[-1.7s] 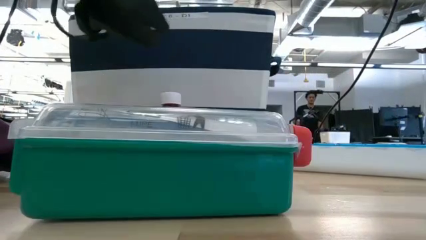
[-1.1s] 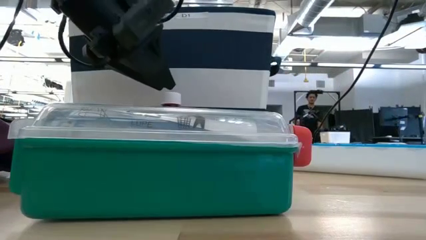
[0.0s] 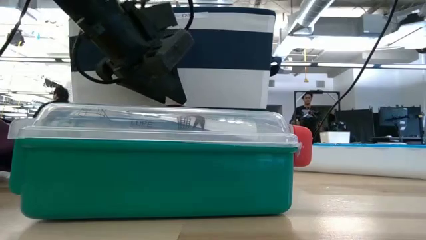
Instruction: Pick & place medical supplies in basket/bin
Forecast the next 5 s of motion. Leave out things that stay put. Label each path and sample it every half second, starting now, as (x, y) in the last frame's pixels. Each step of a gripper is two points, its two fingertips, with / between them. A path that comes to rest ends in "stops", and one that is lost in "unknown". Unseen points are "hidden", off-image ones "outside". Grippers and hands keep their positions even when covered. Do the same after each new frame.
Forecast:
orange pill bottle with white cap: (175, 129) hidden hidden (166, 9) hidden hidden hidden hidden hidden hidden hidden
navy and white striped basket: (172, 83) (174, 84) (174, 85) (174, 85) (178, 86) (183, 88) (186, 89) stops
robot's left gripper: (170, 102)/(186, 103) (172, 105)/(187, 107) (171, 105)/(179, 106) outside outside (130, 50)/(136, 53) (146, 34)/(155, 37) outside outside (116, 54)/(117, 58) (132, 72)/(137, 74)

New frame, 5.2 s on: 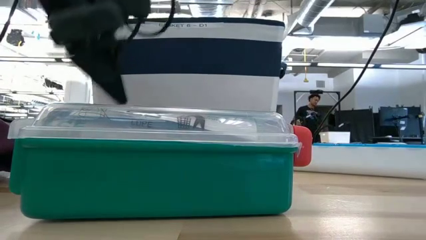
robot's left gripper: (121, 103)/(125, 109) (111, 119)/(110, 127) (108, 106)/(93, 119) (115, 132)/(103, 154) (118, 122)/(107, 144) (113, 133)/(103, 155) (113, 131)/(112, 135) outside outside (176, 40)/(179, 40) (182, 39)/(187, 37)

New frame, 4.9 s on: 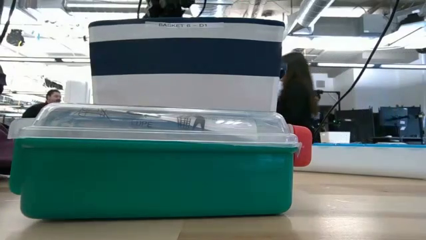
green box with clear lid and red latch: (158, 162) (158, 162) (158, 162) (158, 162) (159, 160) (153, 153) (124, 161) (114, 162) (109, 162) (110, 162) (137, 163)
robot's left gripper: (176, 49)/(181, 47) outside (147, 6)/outside (149, 50)/(147, 44) (148, 65)/(146, 62) (128, 78)/(126, 77) (124, 78)/(122, 76) (121, 79)/(118, 77) (118, 79)/(115, 78) (113, 80)/(110, 78) (114, 79)/(110, 78)
robot's right gripper: outside outside outside (311, 3)/(312, 16) (261, 26)/(274, 44) (258, 132)/(277, 142) (249, 101)/(268, 113) (247, 111)/(268, 121) (240, 130)/(264, 140) (241, 142)/(265, 151) (227, 141)/(245, 149)

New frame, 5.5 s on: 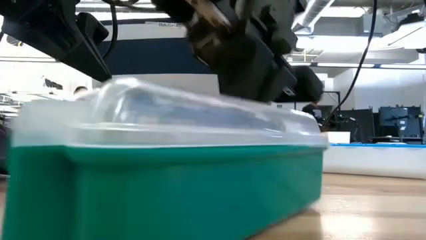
green box with clear lid and red latch: (163, 163) (207, 83) (222, 24) hidden hidden hidden hidden hidden hidden hidden hidden
navy and white striped basket: (186, 89) (186, 89) (186, 89) (187, 89) (186, 88) (181, 88) (176, 87) stops
robot's left gripper: (112, 82)/(108, 81) outside outside outside outside outside outside outside outside outside (349, 99)/(349, 99)
robot's right gripper: (230, 135)/(231, 136) (241, 54)/(241, 54) outside (242, 38)/(242, 38) (243, 97)/(244, 97) (239, 97)/(243, 95) (239, 51)/(243, 50) outside outside outside outside

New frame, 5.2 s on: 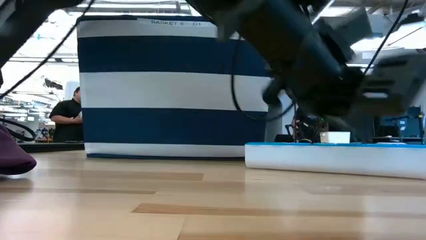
white and blue weekly pill organizer: (339, 160) (318, 163) (297, 172) (293, 174) stops
robot's left gripper: (360, 128)/(360, 128) (342, 158)/(342, 158) (258, 88)/(258, 88) (154, 72)/(154, 72) outside outside outside outside outside outside outside
robot's right gripper: outside outside outside outside outside outside outside (392, 55)/(383, 80) (374, 85)/(360, 111) (357, 83)/(352, 109) (358, 75)/(349, 118)

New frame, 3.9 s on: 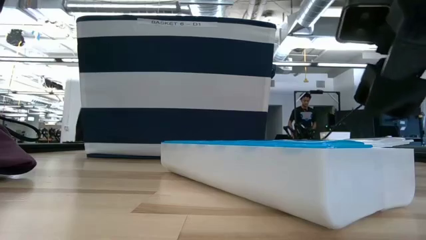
white and blue weekly pill organizer: (293, 174) (293, 174) (293, 174) (293, 174) (293, 174) (289, 174) (285, 174) (288, 169) (289, 160) (278, 149) (268, 137)
robot's left gripper: outside outside outside (275, 27)/(275, 27) (260, 97)/(260, 97) (233, 108)/(233, 108) (209, 143)/(209, 143) (217, 163)/(217, 163) (214, 189)/(214, 189) (234, 176)/(234, 176) (216, 136)/(216, 136)
robot's right gripper: (383, 84)/(367, 111) (361, 82)/(355, 108) (364, 74)/(355, 117) (327, 80)/(326, 117) (315, 77)/(317, 115) (292, 143)/(300, 179) (274, 140)/(285, 176) (272, 139)/(284, 175) (259, 117)/(270, 159) (252, 141)/(264, 184) (253, 146)/(256, 169)

